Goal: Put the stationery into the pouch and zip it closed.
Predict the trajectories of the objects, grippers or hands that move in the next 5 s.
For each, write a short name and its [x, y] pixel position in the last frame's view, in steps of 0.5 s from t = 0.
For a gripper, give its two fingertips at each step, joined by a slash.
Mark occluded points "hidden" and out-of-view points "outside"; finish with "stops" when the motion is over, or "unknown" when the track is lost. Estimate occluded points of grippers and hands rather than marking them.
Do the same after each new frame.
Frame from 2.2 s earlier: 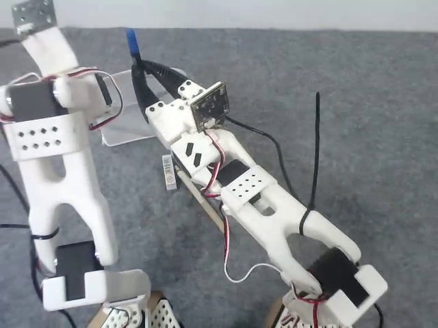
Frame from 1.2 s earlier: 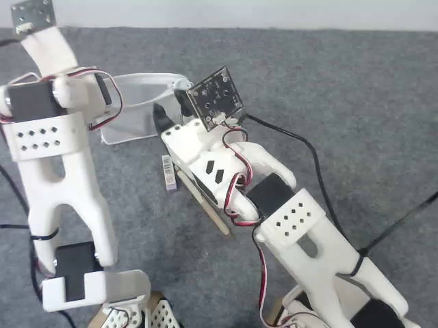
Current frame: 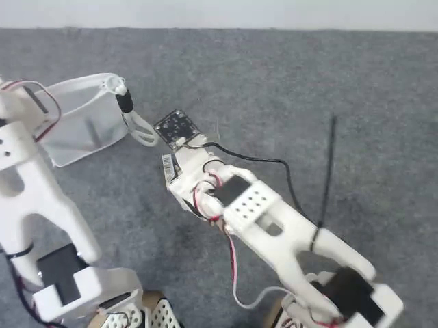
translucent mesh zipper pouch: [82, 119] [82, 119] [82, 119] [82, 119] [82, 119] [105, 113] [131, 107] [138, 107] stops
beige pen: [202, 200] [203, 203] [207, 209] [215, 217] [222, 223] [237, 214] [239, 197] [222, 160] [189, 116] [152, 79] [137, 67]
left gripper: [36, 111]/[41, 110] [36, 111]/[41, 110] [36, 111]/[41, 110] [36, 111]/[41, 110] [36, 111]/[41, 110] [60, 106]/[65, 105] [87, 100]/[92, 100] [94, 99]/[99, 99] stops
right gripper: [172, 159]/[192, 148] [178, 176]/[197, 166] [186, 191]/[202, 181] [194, 197]/[205, 189] [201, 201]/[208, 195] [217, 190]/[224, 185] [219, 175]/[229, 168] [201, 142]/[215, 134] [168, 98]/[184, 90] [135, 60]/[152, 53] [121, 47]/[138, 41]

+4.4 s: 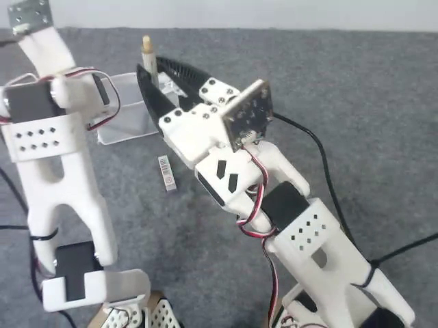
translucent mesh zipper pouch: [138, 107] [138, 107] [138, 108] [138, 109] [138, 108] [88, 119] [68, 125] stops
beige pen: [155, 82] [139, 65] hidden hidden hidden hidden hidden hidden hidden hidden hidden
eraser with barcode sleeve: [167, 173] [167, 173] [167, 173] [167, 173] [167, 173] [167, 173] hidden hidden hidden hidden [187, 193]
left gripper: [94, 99]/[99, 99] [94, 99]/[99, 99] [94, 99]/[99, 99] [94, 99]/[99, 99] [94, 99]/[99, 99] [42, 109]/[47, 108] [21, 115]/[25, 113] stops
right gripper: [138, 64]/[155, 57] [122, 41]/[141, 34] [122, 66]/[139, 56] [126, 86]/[146, 70] [146, 101]/[168, 83] [164, 142]/[187, 128] [161, 165]/[182, 152] [161, 173]/[180, 162] [163, 178]/[181, 168] [173, 183]/[188, 174] [178, 189]/[190, 183]

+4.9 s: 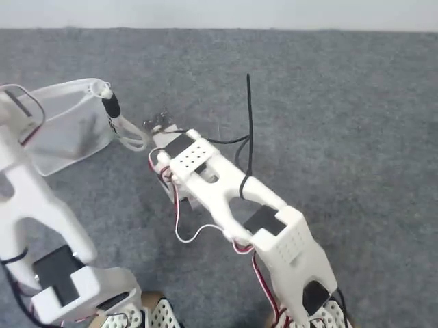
translucent mesh zipper pouch: [68, 125] [68, 125] [69, 125] [70, 125] [85, 118] [128, 113] [152, 113] [161, 116] [169, 120] stops
eraser with barcode sleeve: [188, 193] [186, 193] [187, 192] [191, 189] [204, 167] [216, 147] [210, 128] [191, 109] [172, 89] hidden hidden
left gripper: [21, 115]/[25, 113] [21, 115]/[25, 113] [21, 115]/[26, 113] [25, 113]/[29, 111] [41, 108]/[46, 106] [88, 104]/[92, 103] [111, 104]/[116, 104] [117, 107]/[122, 107] [122, 110]/[127, 110] stops
right gripper: [179, 189]/[190, 183] [177, 190]/[189, 184] [178, 189]/[190, 183] [182, 185]/[194, 180] [195, 164]/[209, 158] [205, 147]/[224, 140] [198, 130]/[218, 122] [179, 109]/[199, 103] [161, 89]/[180, 84] [164, 94]/[183, 86] [171, 106]/[191, 94]

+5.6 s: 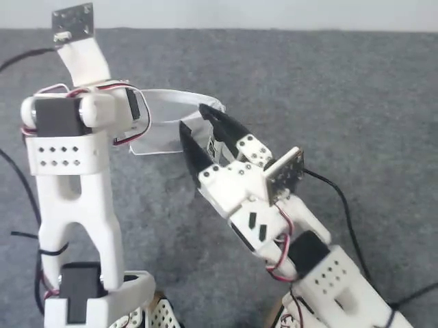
translucent mesh zipper pouch: [172, 121] [172, 121] [171, 122] [172, 121] [172, 122] [171, 124] [179, 134] [203, 151] [204, 163] [189, 170] [174, 177]
left gripper: [125, 111]/[130, 111] [125, 111]/[130, 111] [124, 113]/[129, 113] [124, 113]/[129, 113] [124, 113]/[129, 113] [126, 113]/[130, 113] [141, 118]/[153, 120] [176, 130]/[206, 136] [179, 136]/[218, 146] [160, 137]/[203, 152] [141, 139]/[189, 157]
right gripper: [181, 121]/[200, 104] [205, 152]/[224, 140] [204, 136]/[223, 126] [209, 124]/[228, 114] [213, 121]/[227, 113] [206, 147]/[218, 138] [200, 187]/[211, 174] [195, 225]/[207, 209] [197, 226]/[210, 210] [201, 202]/[219, 188] [206, 178]/[227, 166]

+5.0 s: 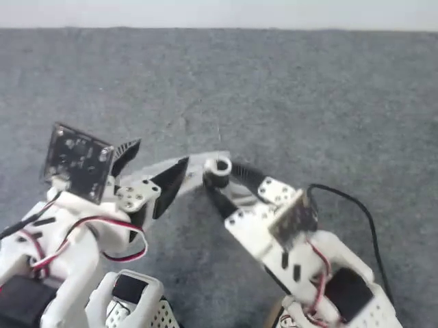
translucent mesh zipper pouch: [174, 177] [180, 147] [194, 142] [219, 158] [252, 182] [274, 196] [280, 193] [283, 193] [286, 198] [292, 201] [292, 198]
left gripper: [141, 139]/[189, 157] [137, 148]/[185, 166] [133, 140]/[178, 154] [149, 134]/[193, 150] [183, 138]/[227, 163] [203, 152]/[248, 184] [202, 183]/[249, 217] [205, 182]/[253, 217] [221, 180]/[263, 212] [240, 189]/[267, 215] [248, 192]/[266, 211]
right gripper: [206, 178]/[227, 166] [212, 126]/[233, 120] [229, 127]/[249, 121] [233, 158]/[253, 150] [231, 193]/[252, 181] [234, 209]/[255, 196] [245, 197]/[267, 185] [251, 197]/[273, 184] [254, 203]/[276, 191] [257, 210]/[279, 197] [261, 203]/[283, 192]

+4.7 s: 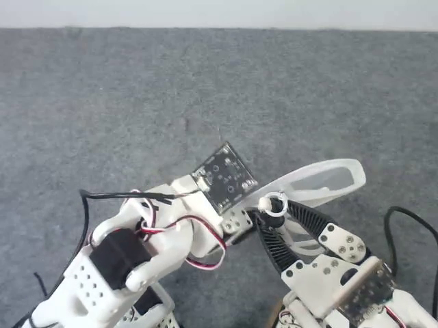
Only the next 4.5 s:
translucent mesh zipper pouch: [294, 202] [290, 196] [286, 190] [282, 186] [281, 185] [281, 184] [284, 183] [286, 182] [283, 182] [280, 182]
left gripper: [246, 193]/[267, 215] [250, 191]/[265, 208] [253, 189]/[263, 200] [256, 188]/[262, 194] [256, 187]/[263, 194] [257, 187]/[263, 194] [257, 187]/[263, 194] [254, 184]/[260, 190] [250, 184]/[257, 189] [247, 183]/[253, 189]
right gripper: [257, 213]/[280, 200] [264, 197]/[286, 186] [271, 181]/[291, 171] [278, 168]/[297, 159] [291, 153]/[310, 146] [310, 136]/[328, 132] [331, 130]/[348, 127] [353, 125]/[375, 123] [355, 131]/[392, 131] [357, 137]/[409, 138]

